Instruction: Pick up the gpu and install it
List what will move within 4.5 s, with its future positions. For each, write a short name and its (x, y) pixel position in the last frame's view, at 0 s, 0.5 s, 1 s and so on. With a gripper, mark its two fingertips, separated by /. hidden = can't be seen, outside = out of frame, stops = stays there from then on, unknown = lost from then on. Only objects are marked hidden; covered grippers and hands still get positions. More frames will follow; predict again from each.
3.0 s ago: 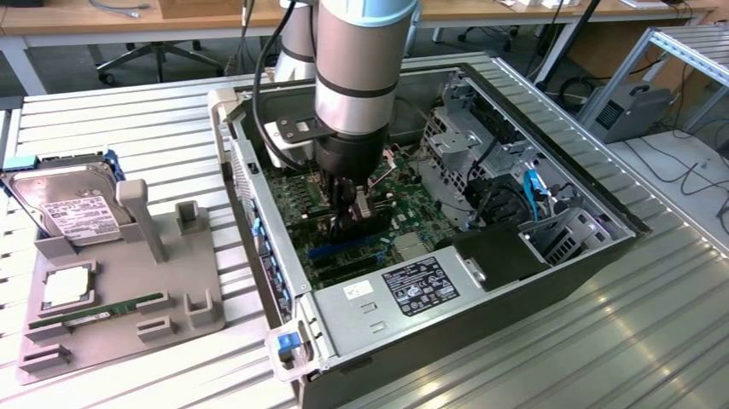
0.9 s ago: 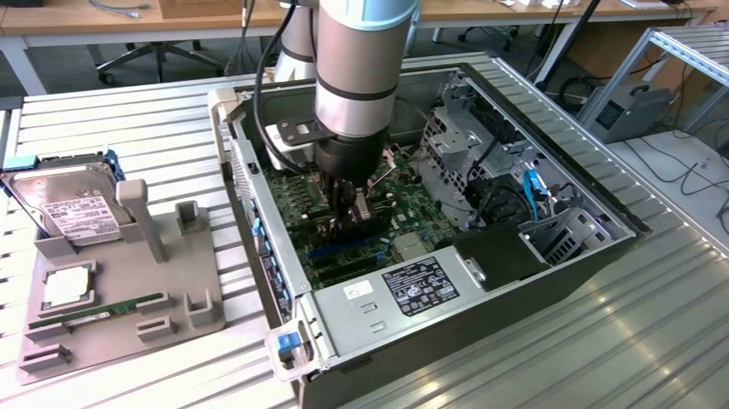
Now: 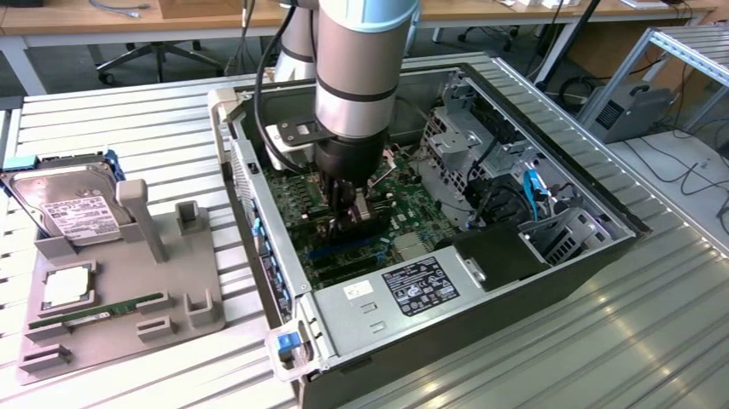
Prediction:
gripper: (337, 225)/(342, 235) (337, 226)/(342, 235) (337, 226)/(342, 235) (337, 225)/(342, 236) (336, 222)/(344, 239) (337, 215)/(345, 232) (338, 205)/(347, 222) (338, 194)/(346, 208) (348, 197)/(349, 199) (362, 195)/(362, 195)

